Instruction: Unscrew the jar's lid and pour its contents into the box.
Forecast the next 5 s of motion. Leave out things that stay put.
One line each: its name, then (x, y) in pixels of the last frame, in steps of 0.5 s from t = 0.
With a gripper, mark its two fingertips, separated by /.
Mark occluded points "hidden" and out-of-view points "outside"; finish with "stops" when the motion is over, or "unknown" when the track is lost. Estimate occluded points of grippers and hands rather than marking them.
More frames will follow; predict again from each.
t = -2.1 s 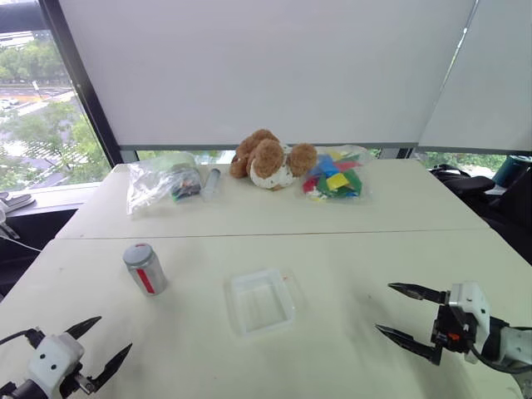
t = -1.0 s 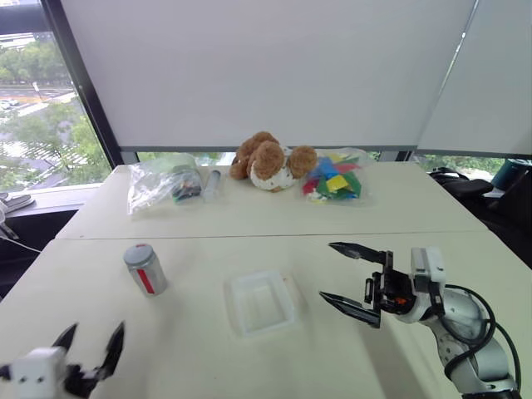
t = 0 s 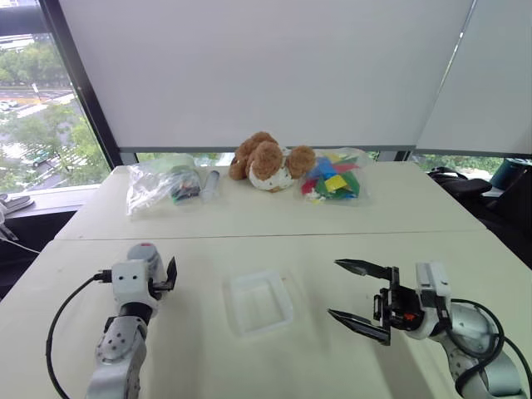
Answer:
silver jar with red label: (148, 271) (150, 236) (224, 264) (244, 273) (250, 275) (261, 289) (256, 278) (251, 267) (256, 268) stops
gray jar lid with red mark: (142, 254) (137, 218) (219, 241) (241, 251) (247, 253) (259, 264) (253, 254) (249, 244) (254, 245) stops
left gripper: (133, 259)/(174, 257) (138, 226)/(168, 224) (222, 246)/(243, 265) (242, 254)/(262, 278) (247, 257)/(268, 281) (262, 266)/(281, 298) (256, 257)/(275, 284) (250, 247)/(270, 269) (256, 248)/(276, 271) (255, 250)/(275, 273) (253, 253)/(273, 276)
right gripper: (334, 261)/(327, 310) (337, 254)/(328, 299) (271, 220)/(261, 260) (239, 227)/(229, 266) (236, 236)/(229, 268) (238, 246)/(250, 286) (244, 230)/(254, 276) (245, 218)/(244, 260) (242, 222)/(239, 259) (245, 224)/(246, 262) (244, 224)/(245, 264)

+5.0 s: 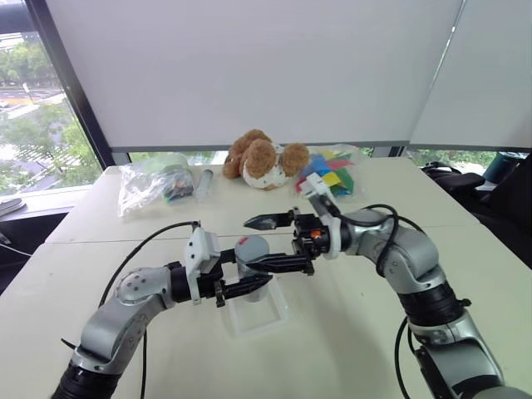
silver jar with red label: (254, 271) (254, 271) (254, 271) (254, 271) (254, 271) (254, 271) (245, 268) (228, 257) (209, 254) (193, 248) (221, 239)
gray jar lid with red mark: (252, 249) (252, 249) (252, 249) (252, 249) (253, 239) (255, 228) (304, 221) (380, 271) (383, 276) (387, 281) (387, 281)
left gripper: (253, 253)/(273, 276) (253, 252)/(273, 275) (253, 252)/(273, 274) (253, 253)/(273, 275) (253, 253)/(274, 275) (253, 253)/(274, 275) (244, 251)/(265, 273) (226, 241)/(247, 260) (208, 239)/(229, 259) (194, 238)/(213, 251) (223, 247)/(237, 229)
right gripper: (244, 224)/(245, 264) (236, 225)/(234, 262) (241, 224)/(240, 260) (251, 224)/(252, 260) (248, 220)/(251, 251) (244, 217)/(248, 240) (295, 211)/(294, 228) (378, 259)/(366, 271) (363, 265)/(352, 293) (340, 272)/(336, 314) (350, 274)/(340, 312)

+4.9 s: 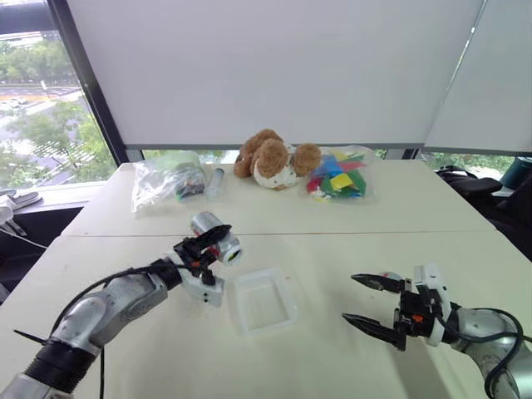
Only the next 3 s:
silver jar with red label: (216, 238) (239, 246) (234, 249) (165, 253) (91, 282) stops
round brown pellet: hidden (265, 306) (248, 318) stops
oblong brown pellet: hidden (260, 289) (274, 303) stops
left gripper: (218, 247)/(232, 225) (242, 248)/(258, 245) (234, 246)/(249, 242) (153, 245)/(184, 249) (74, 271)/(106, 267) (73, 287)/(116, 281) (80, 305)/(117, 319)
right gripper: (351, 276)/(342, 314) (347, 268)/(334, 302) (343, 265)/(329, 298) (327, 255)/(318, 298) (315, 254)/(311, 300) (316, 251)/(312, 297) (353, 268)/(346, 312)

